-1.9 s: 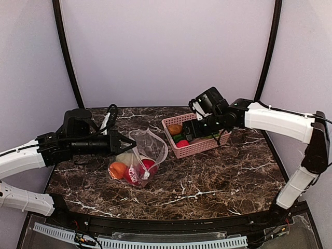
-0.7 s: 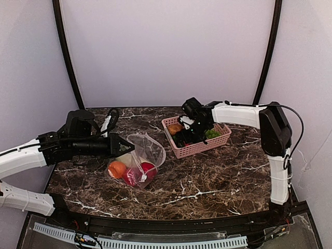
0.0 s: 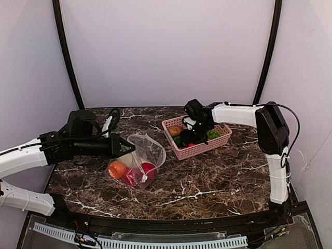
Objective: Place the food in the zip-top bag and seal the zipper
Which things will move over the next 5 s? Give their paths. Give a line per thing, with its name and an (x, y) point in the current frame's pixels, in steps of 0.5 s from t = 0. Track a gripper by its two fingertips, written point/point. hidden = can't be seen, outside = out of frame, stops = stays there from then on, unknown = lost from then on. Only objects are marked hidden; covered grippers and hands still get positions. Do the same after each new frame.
clear zip-top bag: (138, 161) (138, 161) (137, 160) (138, 157) (137, 157) (135, 157) (134, 157) (128, 157) (127, 158) (129, 156) (131, 157)
bright red fruit: (190, 144) (191, 141) (194, 132) (187, 132) (168, 146) (150, 153) (142, 151) (138, 145) (139, 146) (143, 150) (145, 154)
left gripper: (135, 147)/(135, 149) (135, 147)/(135, 149) (134, 146)/(134, 148) (137, 141)/(137, 143) (137, 142)/(137, 144) (136, 140)/(136, 142) (135, 140)/(135, 142) (131, 137)/(131, 140) (131, 137)/(131, 139) (127, 136)/(127, 139) (128, 137)/(128, 139)
right gripper: (182, 137)/(189, 146) (183, 136)/(189, 143) (187, 126)/(192, 131) (177, 126)/(184, 133) (159, 140)/(165, 146) (142, 148)/(149, 156) (136, 145)/(142, 156) (131, 138)/(134, 148) (129, 136)/(134, 148) (138, 132)/(146, 144) (153, 138)/(159, 147)

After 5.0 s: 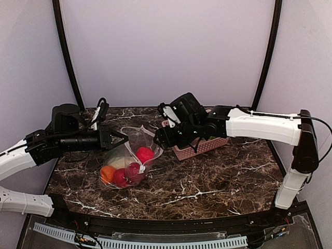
clear zip-top bag: (131, 157) (131, 157) (141, 155) (141, 155) (139, 154) stops
right gripper: (154, 138)/(160, 147) (152, 136)/(158, 143) (161, 138)/(167, 144) (167, 131)/(173, 141) (176, 128)/(181, 138) (187, 128)/(193, 135) (196, 128)/(203, 132) (194, 128)/(201, 132) (193, 128)/(199, 132) (191, 129)/(197, 132) (195, 126)/(198, 129)

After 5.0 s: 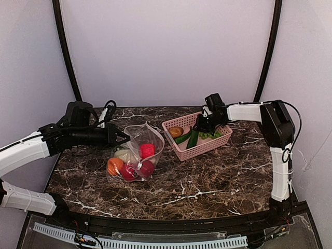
clear zip-top bag: (137, 153) (136, 151) (138, 150) (144, 151) (145, 151) (145, 151) (145, 150) stops
thick green cucumber: (193, 139) (200, 117) (191, 122) (174, 117) (162, 134) (157, 147) (158, 151) (162, 152) (165, 153) (165, 153) (166, 143)
left gripper: (130, 137)/(130, 140) (131, 133)/(131, 135) (135, 130)/(135, 132) (139, 130)/(139, 132) (140, 128)/(140, 130) stops
right gripper: (194, 128)/(198, 131) (202, 100)/(206, 104) (192, 99)/(196, 104) (177, 90)/(182, 98) (161, 108)/(167, 116) (150, 125)/(157, 132) (152, 131)/(159, 138) (161, 133)/(167, 140) (170, 135)/(174, 142) (170, 135)/(174, 141) (175, 126)/(177, 131)

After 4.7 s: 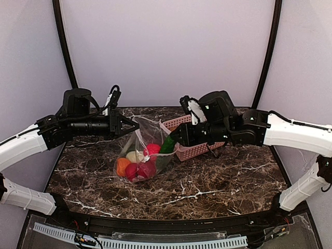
thick green cucumber: (166, 150) (166, 137) (157, 132) (145, 133) (138, 144) (130, 154) stops
left gripper: (139, 126)/(139, 128) (139, 125)/(139, 127) (139, 125)/(139, 127) (138, 124)/(138, 126) (138, 124)/(138, 126) (137, 126)/(137, 128) (135, 127)/(135, 129) (133, 128)/(133, 130) stops
right gripper: (171, 134)/(175, 140) (177, 120)/(178, 125) (169, 116)/(169, 121) (153, 121)/(153, 125) (148, 127)/(153, 135) (158, 124)/(168, 137) (180, 123)/(187, 134) (196, 127)/(200, 134) (203, 127)/(208, 132) (202, 130)/(209, 133) (198, 132)/(205, 135)

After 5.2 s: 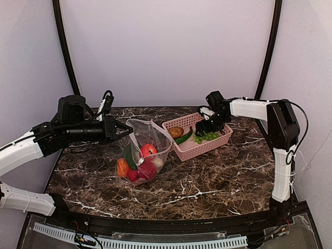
bright red fruit: (148, 151) (148, 151) (149, 152) (149, 152) (148, 151) (143, 152) (138, 153) stops
bunch of green grapes: (206, 136) (206, 136) (207, 135) (207, 135) (207, 135) (206, 135) (206, 134) (207, 132) (208, 123) (203, 104) (175, 106)
right gripper: (196, 133)/(203, 136) (199, 134)/(206, 137) (203, 132)/(207, 135) (205, 130)/(208, 133) (207, 124)/(211, 127) (203, 133)/(209, 137) (202, 135)/(208, 140) (204, 131)/(209, 136) (206, 122)/(210, 127) (203, 102)/(206, 108) (177, 103)/(177, 110)

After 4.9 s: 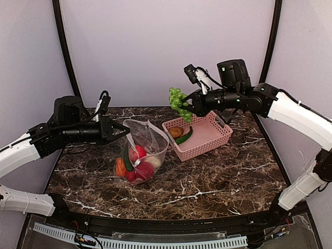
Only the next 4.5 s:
clear zip-top bag: (142, 151) (142, 153) (141, 153) (141, 153) (140, 153) (140, 153) (139, 155) (138, 156) stops
thick green cucumber: (128, 157) (128, 158) (127, 158) (127, 158) (126, 157) (125, 157) (123, 158) (122, 159) stops
bunch of green grapes: (180, 104) (155, 114) (150, 127) (144, 139) (143, 143) (143, 147) (143, 153) (143, 159) (144, 163) (144, 162)
right gripper: (182, 101)/(182, 107) (158, 111)/(157, 118) (153, 124)/(154, 132) (148, 136)/(150, 145) (145, 140)/(149, 149) (150, 137)/(155, 147) (162, 130)/(168, 139) (174, 124)/(180, 131) (180, 121)/(186, 127) (175, 125)/(183, 128)

